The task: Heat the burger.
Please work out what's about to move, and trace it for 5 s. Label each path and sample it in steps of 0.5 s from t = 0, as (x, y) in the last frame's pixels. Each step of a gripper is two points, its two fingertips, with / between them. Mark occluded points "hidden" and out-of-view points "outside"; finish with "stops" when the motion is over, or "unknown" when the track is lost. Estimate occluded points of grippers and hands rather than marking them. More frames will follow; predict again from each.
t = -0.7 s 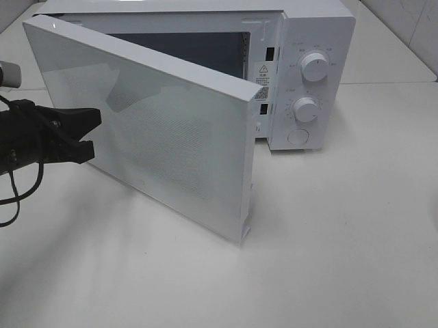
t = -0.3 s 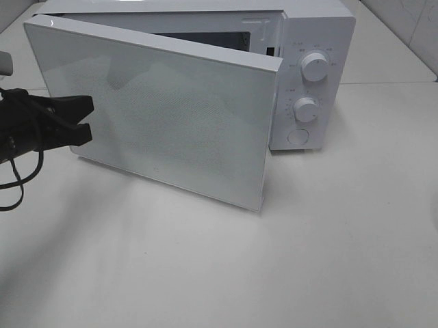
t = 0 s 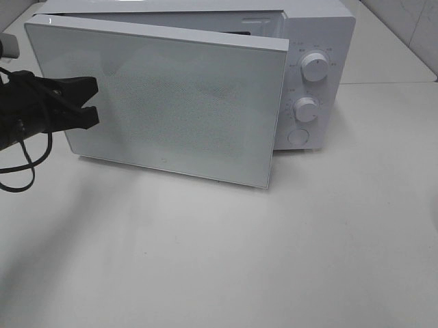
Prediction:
white microwave door: (161, 99) (161, 93) (162, 89) (161, 86) (161, 84) stops
black robot gripper: (96, 84)/(97, 115) (119, 84)/(126, 112) (132, 80)/(142, 107) (152, 75)/(163, 104) (189, 71)/(197, 103) (222, 61)/(232, 94) (233, 59)/(250, 86) (228, 74)/(243, 93) (164, 126)/(168, 134) (108, 169)/(109, 178) outside

